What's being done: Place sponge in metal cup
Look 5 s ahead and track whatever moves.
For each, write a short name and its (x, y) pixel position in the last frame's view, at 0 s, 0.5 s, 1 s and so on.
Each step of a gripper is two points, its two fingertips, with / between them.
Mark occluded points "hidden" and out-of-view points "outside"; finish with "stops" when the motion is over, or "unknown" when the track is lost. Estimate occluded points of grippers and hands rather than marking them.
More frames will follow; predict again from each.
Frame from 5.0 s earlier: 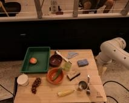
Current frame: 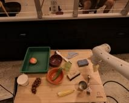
robot's right gripper: (94, 72)/(88, 61) (93, 71)/(87, 60) (92, 71)/(86, 60) (91, 70)/(85, 60) (90, 70)/(84, 59) (90, 69)/(84, 59) (90, 69)/(84, 59) (89, 69)/(83, 59) (89, 69)/(83, 60) stops

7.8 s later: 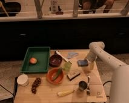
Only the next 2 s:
robot's right gripper: (90, 70)/(84, 61) (90, 71)/(84, 61) (88, 71)/(82, 61) (86, 70)/(81, 61) (84, 67)/(82, 65)

